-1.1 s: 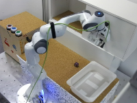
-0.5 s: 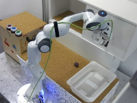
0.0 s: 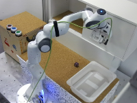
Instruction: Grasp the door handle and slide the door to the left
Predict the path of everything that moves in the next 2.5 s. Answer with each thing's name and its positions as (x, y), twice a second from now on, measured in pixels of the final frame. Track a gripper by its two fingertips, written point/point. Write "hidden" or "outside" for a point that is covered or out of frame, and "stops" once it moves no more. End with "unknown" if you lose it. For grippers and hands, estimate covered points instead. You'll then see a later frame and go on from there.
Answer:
white sliding cabinet door: (107, 31) (107, 31) (107, 31) (107, 31) (104, 30) (98, 27)
gripper: (105, 38)/(97, 34) (106, 38)/(98, 34) (105, 38)/(99, 34) (103, 37)/(101, 35) (101, 35)/(99, 34) (95, 32)/(93, 31)

